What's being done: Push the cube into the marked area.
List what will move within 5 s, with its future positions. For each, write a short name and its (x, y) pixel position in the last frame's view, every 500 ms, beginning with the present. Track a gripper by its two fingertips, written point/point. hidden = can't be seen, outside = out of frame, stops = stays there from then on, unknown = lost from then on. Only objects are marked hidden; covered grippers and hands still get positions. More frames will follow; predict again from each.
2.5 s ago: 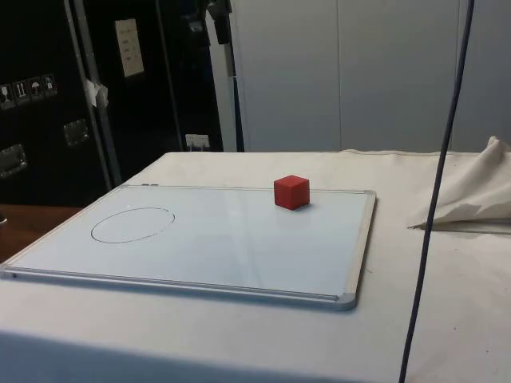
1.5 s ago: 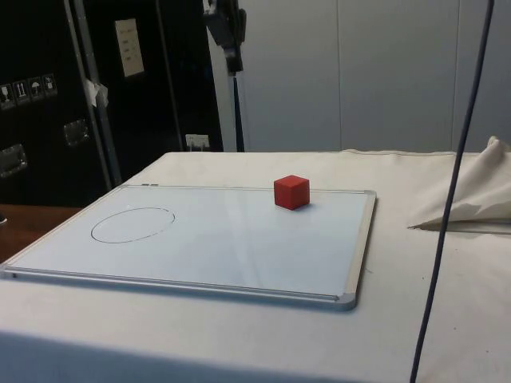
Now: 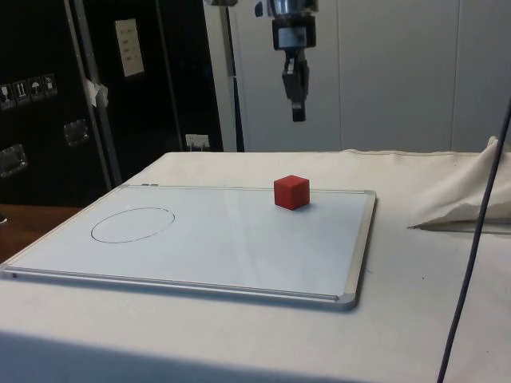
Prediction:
red cube: (291, 192) (291, 192) (291, 192) (291, 192) (291, 192) (285, 192) (272, 192) (265, 193) (251, 195) (225, 196) (207, 196)
robot gripper: (298, 121)/(300, 120) (312, 141)/(314, 139) (324, 159)/(325, 157) (322, 172)/(323, 170) (318, 185)/(319, 183) (307, 193)/(308, 190) (292, 197)/(293, 195) (282, 193)/(283, 191) (268, 196)/(270, 193) (242, 200)/(244, 198) (223, 199)/(226, 197)

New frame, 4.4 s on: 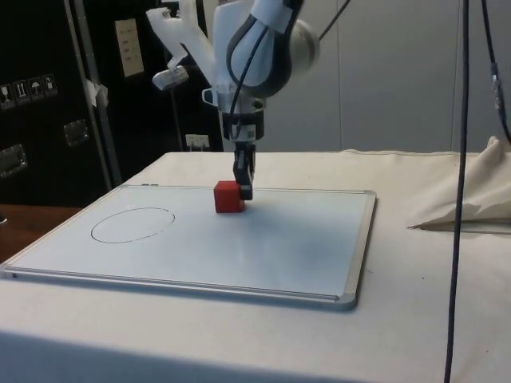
red cube: (229, 196) (210, 196) (188, 197) (170, 198) (153, 200) (141, 202) (134, 204) (127, 206) (120, 209) (118, 211) (117, 211)
robot gripper: (246, 200)/(248, 198) (227, 199)/(229, 197) (204, 198)/(207, 195) (185, 196)/(188, 194) (168, 197)/(171, 195) (156, 198)/(158, 196) (148, 199)/(150, 197) (139, 200)/(142, 197) (130, 200)/(132, 198) stops

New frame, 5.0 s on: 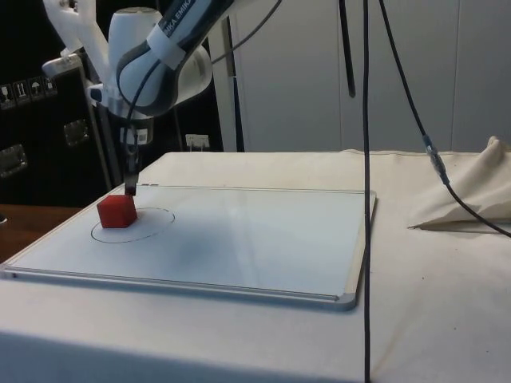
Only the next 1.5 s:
robot gripper: (130, 196)/(132, 194) (142, 175)/(144, 173) (150, 156)/(153, 155) (155, 147)/(157, 145)

